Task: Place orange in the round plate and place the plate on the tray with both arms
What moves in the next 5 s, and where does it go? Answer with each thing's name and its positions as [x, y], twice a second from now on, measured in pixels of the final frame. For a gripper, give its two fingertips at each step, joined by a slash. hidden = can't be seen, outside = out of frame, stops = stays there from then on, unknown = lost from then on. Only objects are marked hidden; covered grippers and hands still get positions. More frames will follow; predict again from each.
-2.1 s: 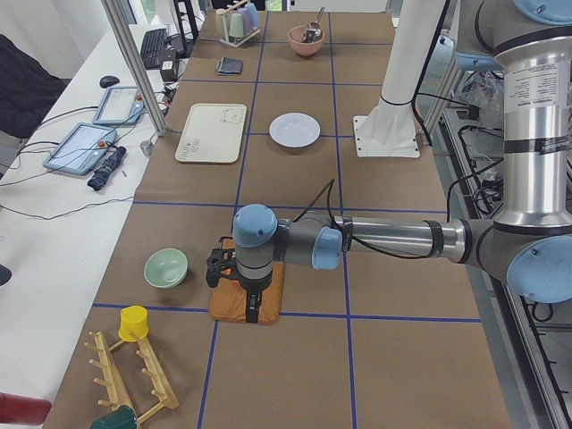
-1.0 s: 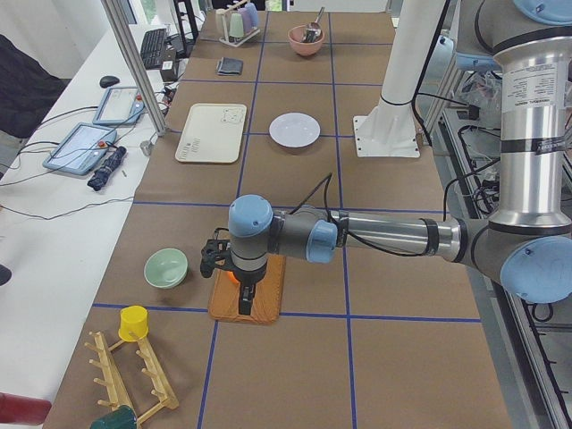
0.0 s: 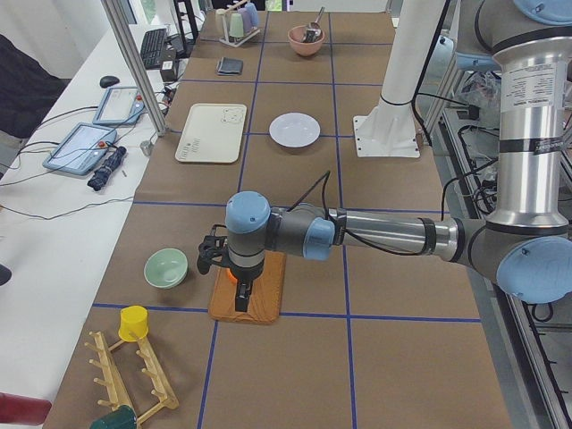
robot's left gripper: [243, 308]/[249, 277] [243, 308]/[249, 277] [243, 308]/[249, 276] [239, 304]/[245, 273] [235, 297]/[242, 267] [236, 287]/[242, 259] [229, 283]/[234, 256] [228, 277]/[232, 252] [232, 277]/[236, 253] [232, 283]/[237, 259] [233, 282]/[237, 259]

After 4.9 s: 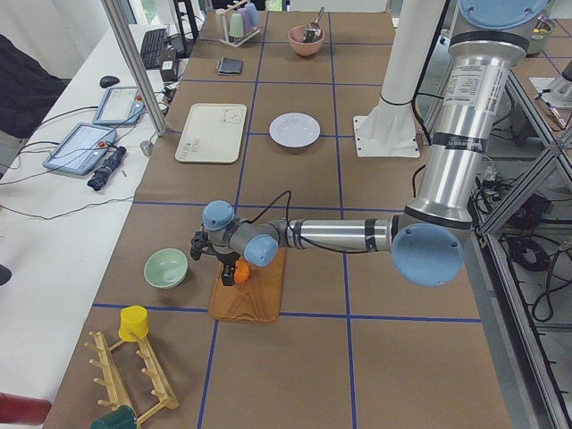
orange: [239, 272] [242, 260] [240, 231] [246, 177] [269, 135] [284, 121] [292, 128] stops
robot's left gripper: [232, 282]/[237, 259] [237, 278]/[240, 259] [234, 243]/[237, 225] [239, 175]/[239, 160] [267, 132]/[264, 119] [283, 131]/[280, 119] [289, 137]/[285, 125] [294, 137]/[290, 121] [272, 138]/[271, 121] [232, 172]/[229, 154] [209, 212]/[209, 191]
robot's right gripper: [288, 6]/outside [288, 6]/outside [287, 6]/outside [284, 5]/outside [281, 7]/outside [284, 10]/[286, 2] [284, 10]/[286, 2] [284, 10]/[286, 4] [276, 10]/[278, 5] [267, 22]/[269, 19] [265, 48]/[266, 44]

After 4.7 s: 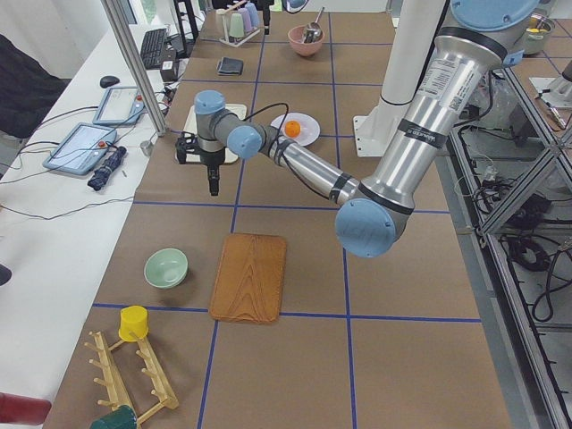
robot's left gripper: [217, 191]/[216, 172] [208, 219]/[209, 198] [208, 235]/[207, 213] [208, 240]/[207, 217] stops
robot's right gripper: [266, 33]/[266, 30] [266, 60]/[268, 57] [279, 86]/[281, 85] [283, 101]/[285, 102] [288, 110]/[290, 112] [292, 113]/[294, 115] [292, 116]/[293, 117] [292, 118]/[294, 120] [291, 121]/[293, 123] stops

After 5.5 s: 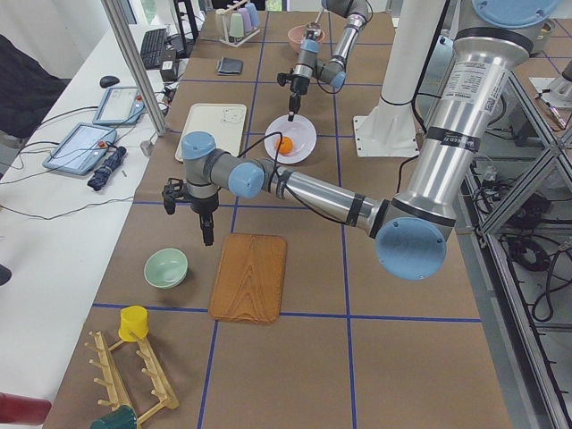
orange: [284, 145] [274, 139] [244, 121] [225, 120] [210, 123] [200, 126] stops
round white plate: [290, 139] [277, 132] [250, 116] [232, 114] [217, 117] [206, 120] [208, 122] stops
robot's left gripper: [209, 245]/[207, 223] [208, 245]/[206, 223] [208, 244]/[206, 222] [208, 243]/[206, 221] [207, 243]/[205, 221] [206, 243]/[204, 221] [205, 243]/[203, 221] [205, 243]/[203, 221] [206, 245]/[204, 223] [211, 256]/[212, 234] [221, 292]/[227, 264]
robot's right gripper: [288, 122]/[288, 122] [278, 116]/[278, 116] [256, 101]/[257, 102] [237, 99]/[238, 100] [220, 106]/[221, 106] [216, 108]/[216, 108] [221, 111]/[226, 112] [235, 94]/[243, 88] [252, 50]/[253, 39] [270, 13]/[266, 4] [283, 8]/[279, 0]

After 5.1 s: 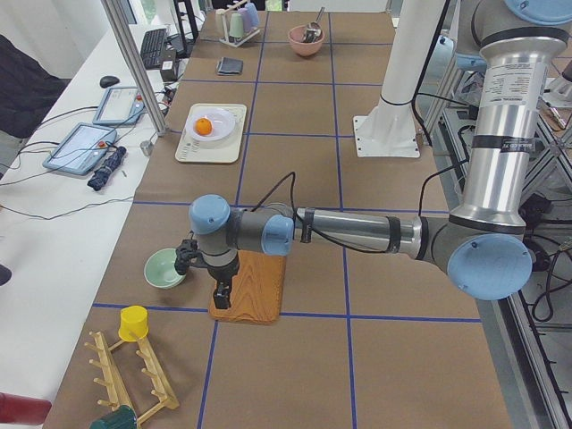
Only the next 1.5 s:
robot's left gripper: [225, 302]/[231, 273] [242, 316]/[246, 284] [243, 320]/[246, 287] [245, 322]/[248, 289]

